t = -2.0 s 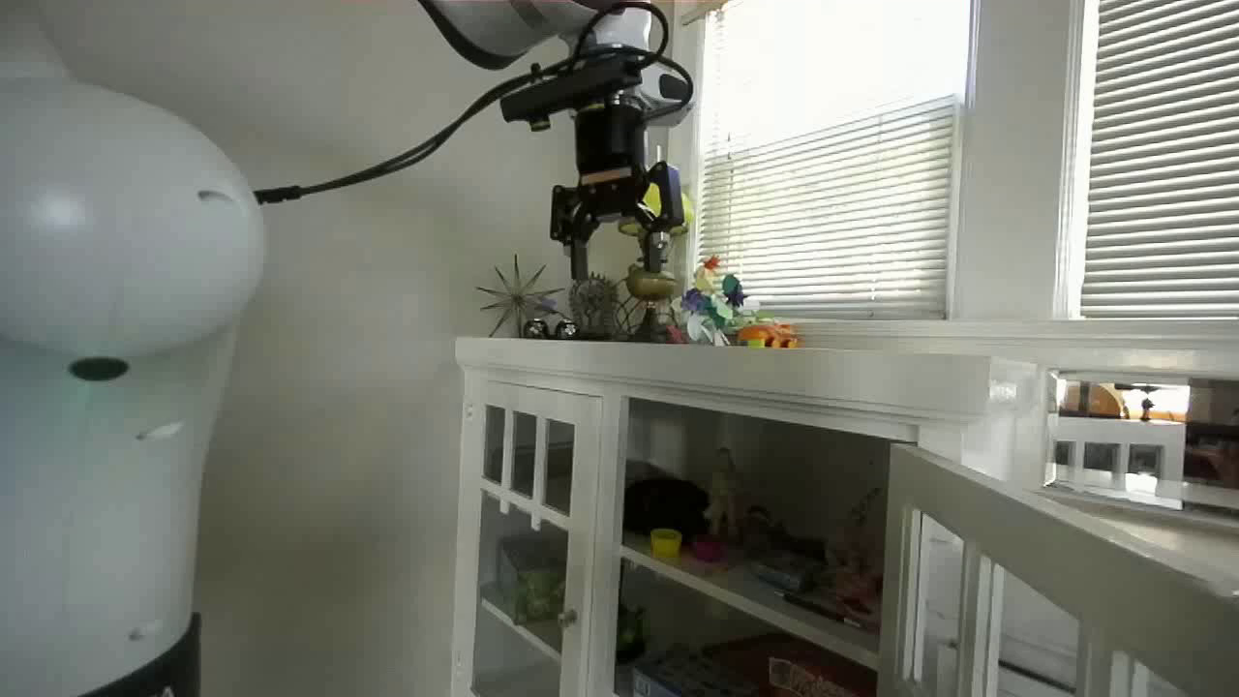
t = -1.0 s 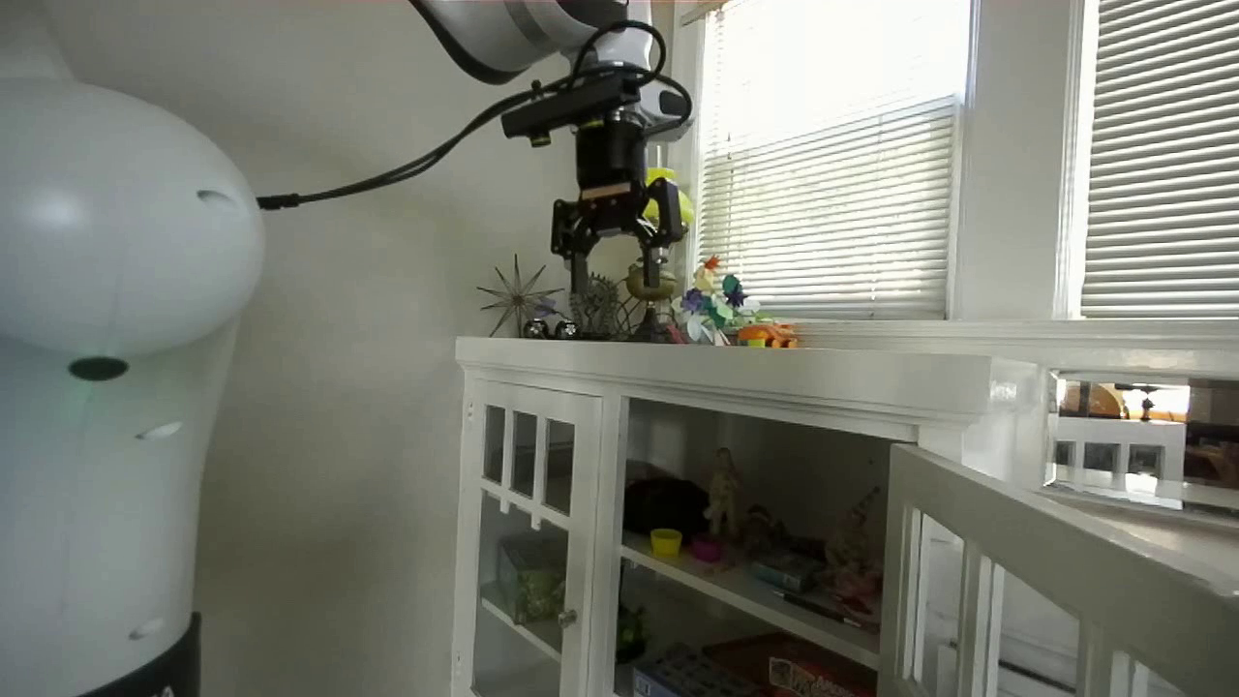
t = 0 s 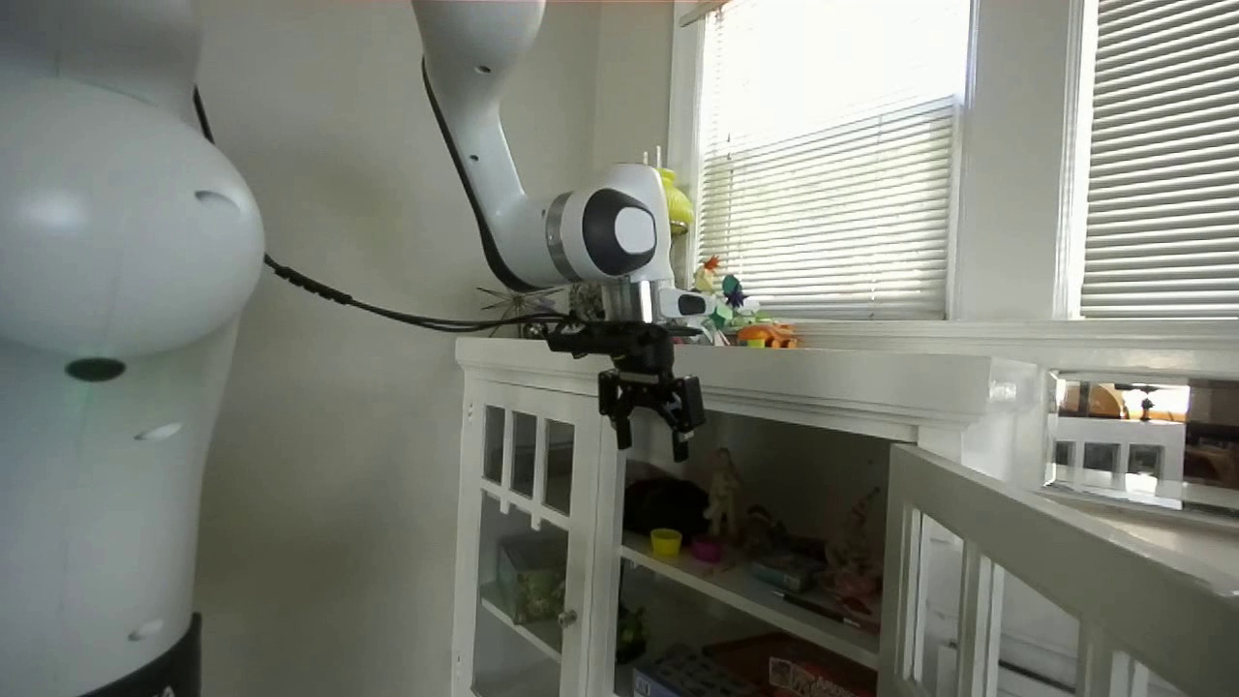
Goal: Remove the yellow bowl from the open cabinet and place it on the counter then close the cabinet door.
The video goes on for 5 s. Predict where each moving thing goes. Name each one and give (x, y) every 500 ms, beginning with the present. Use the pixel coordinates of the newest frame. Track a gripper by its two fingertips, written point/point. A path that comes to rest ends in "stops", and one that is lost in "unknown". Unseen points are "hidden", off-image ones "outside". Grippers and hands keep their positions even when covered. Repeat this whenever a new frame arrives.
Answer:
yellow bowl: (666, 542) (666, 542) (666, 542) (666, 542) (666, 542) (666, 542) (666, 542) (666, 542) (666, 542) (648, 530) (622, 514)
gripper: (680, 458)/(629, 447) (681, 463)/(630, 452) (675, 518)/(629, 500) (682, 531)/(638, 513) (678, 528)/(636, 512) (692, 525)/(651, 511) (693, 533)/(652, 518) (691, 539)/(660, 527) (681, 543)/(672, 540) (677, 539)/(674, 538) (665, 506)/(663, 506)

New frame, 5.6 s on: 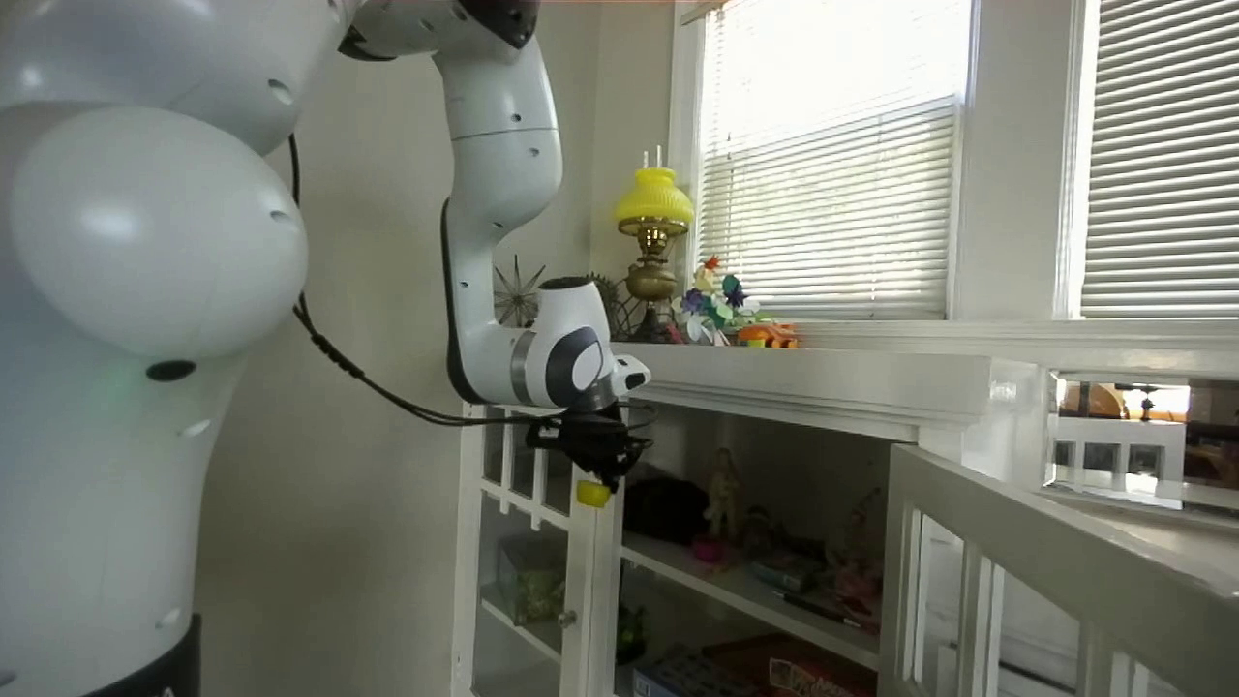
yellow bowl: (592, 494) (612, 419) (671, 341) (727, 269) (748, 303) (767, 335) stops
gripper: (612, 487)/(609, 487) (596, 408)/(592, 409) (679, 306)/(676, 307) (753, 259)/(750, 260) (783, 315)/(779, 315) (789, 330)/(785, 330) (805, 337)/(778, 340) (797, 304)/(746, 313) (784, 297)/(733, 307) (714, 306)/(664, 310) (631, 313)/(580, 309)

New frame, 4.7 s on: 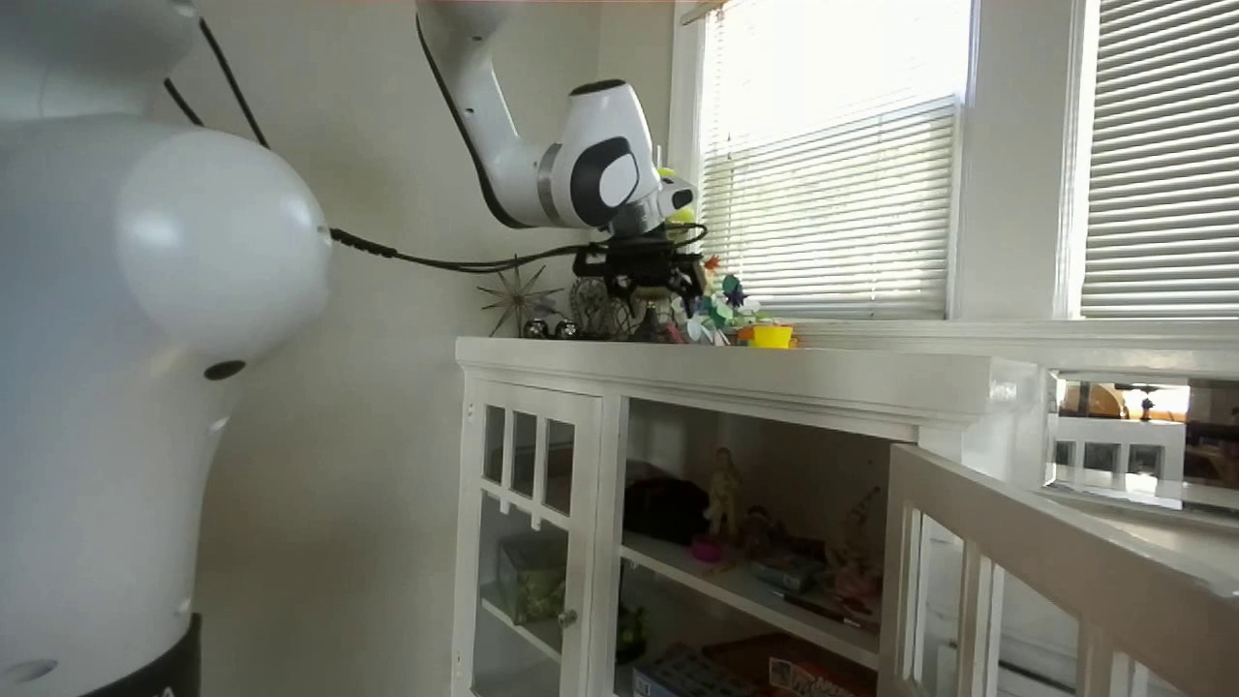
gripper: (689, 314)/(639, 314) (627, 312)/(576, 306) (639, 327)/(587, 323) (651, 347)/(596, 340) (688, 361)/(623, 358) (756, 399)/(666, 393) (822, 437)/(706, 435) (834, 430)/(721, 433) (893, 434)/(773, 448) (974, 459)/(839, 479) (1079, 471)/(926, 500)

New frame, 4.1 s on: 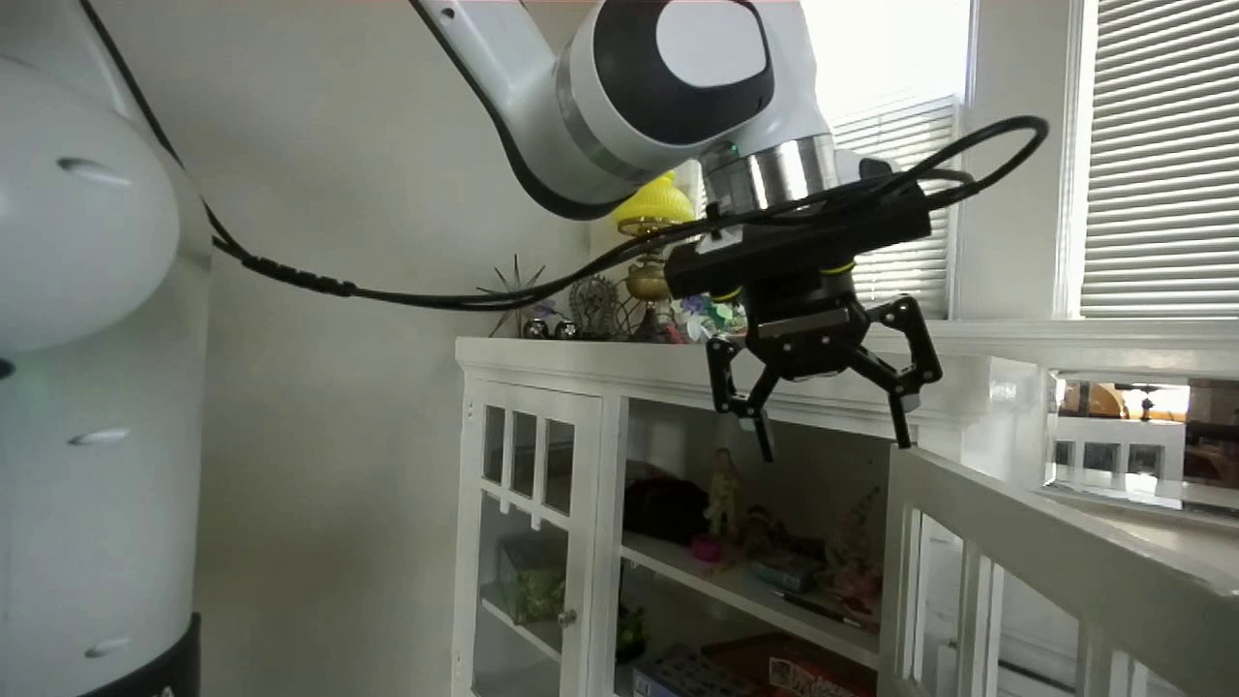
white glass-paned cabinet door: (1045, 600) (1045, 600) (1045, 600) (1045, 600) (1045, 600) (1039, 602) (999, 608) (903, 607) (807, 600) (725, 587) (700, 580)
gripper: (900, 441)/(779, 456) (988, 459)/(851, 480) (1094, 473)/(938, 503) (1184, 512)/(1006, 542) (1163, 553)/(982, 562) (1134, 564)/(951, 547) (1042, 572)/(877, 534) (941, 570)/(800, 522) (873, 535)/(754, 494) (792, 517)/(692, 480) (739, 503)/(650, 469)

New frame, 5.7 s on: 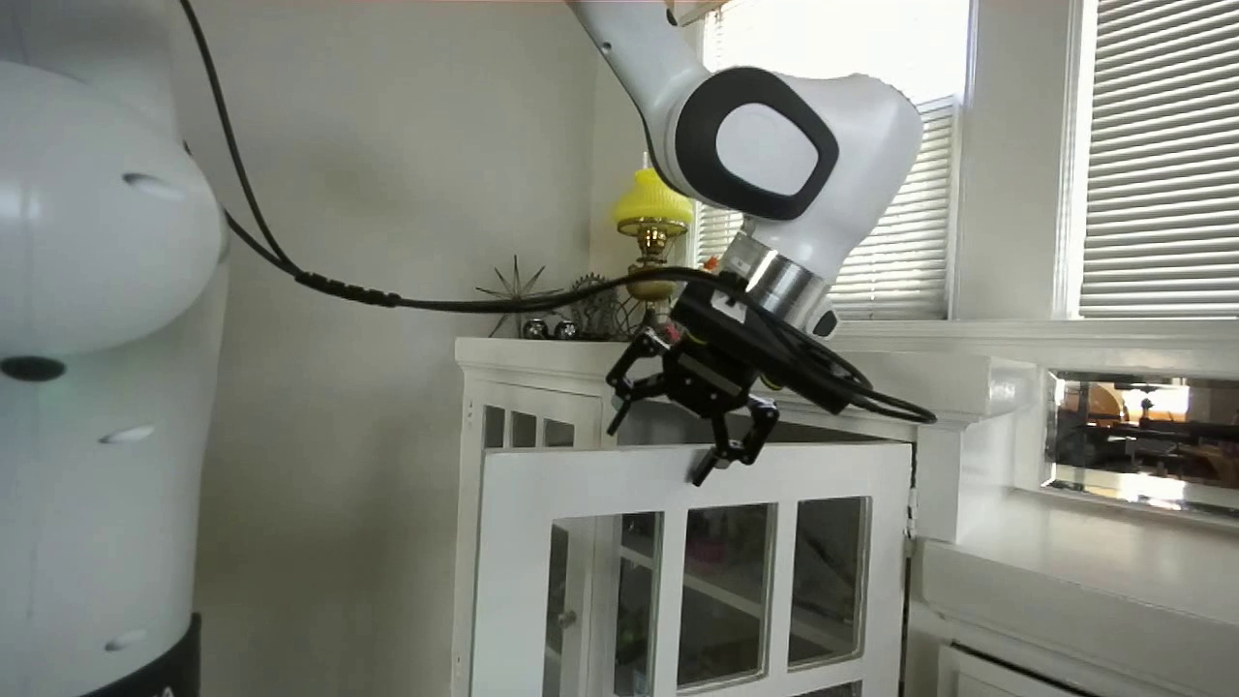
white glass-paned cabinet door: (691, 573) (691, 568) (691, 567) (693, 565) (699, 565) (708, 563) (717, 562) (730, 561) (744, 560) stops
gripper: (695, 482)/(617, 436) (643, 453)/(574, 405) (684, 492)/(607, 472) (693, 477)/(617, 474) (687, 451)/(614, 455) (711, 439)/(642, 443) (747, 449)/(682, 449) (772, 457)/(709, 454) (796, 453)/(735, 445) (862, 438)/(797, 431) (859, 449)/(793, 443)

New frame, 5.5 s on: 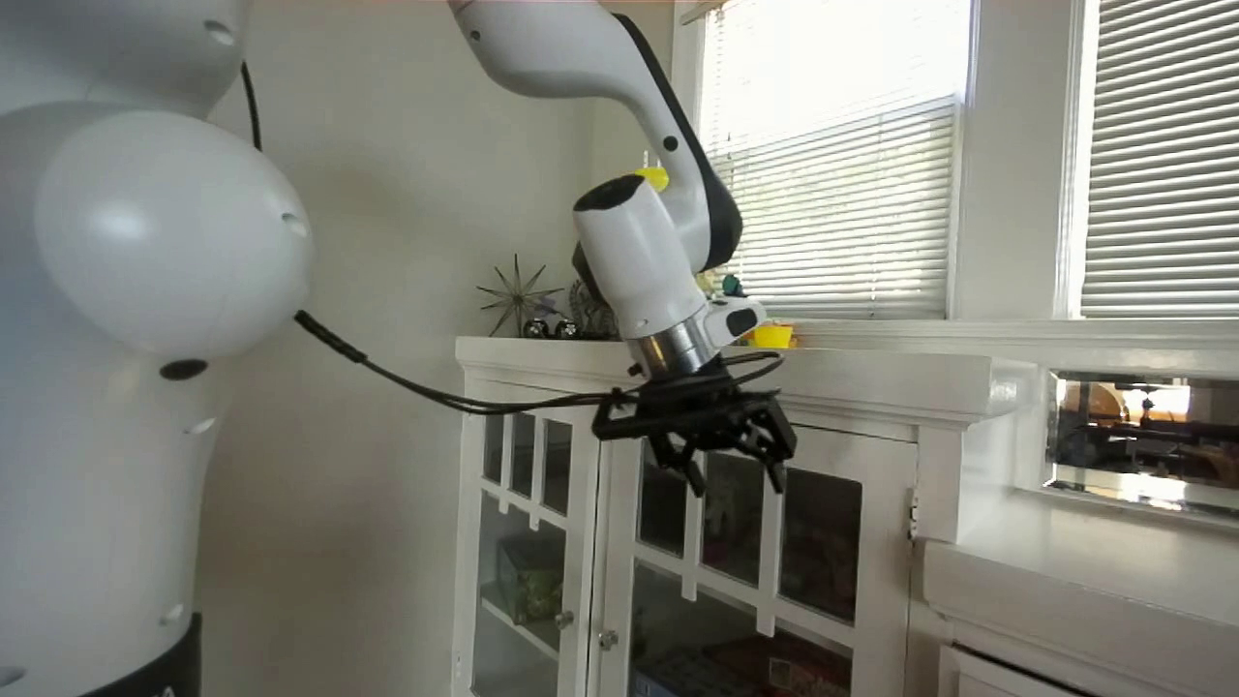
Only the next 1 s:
gripper: (778, 488)/(705, 492) (635, 544)/(556, 540) (583, 526)/(503, 518)

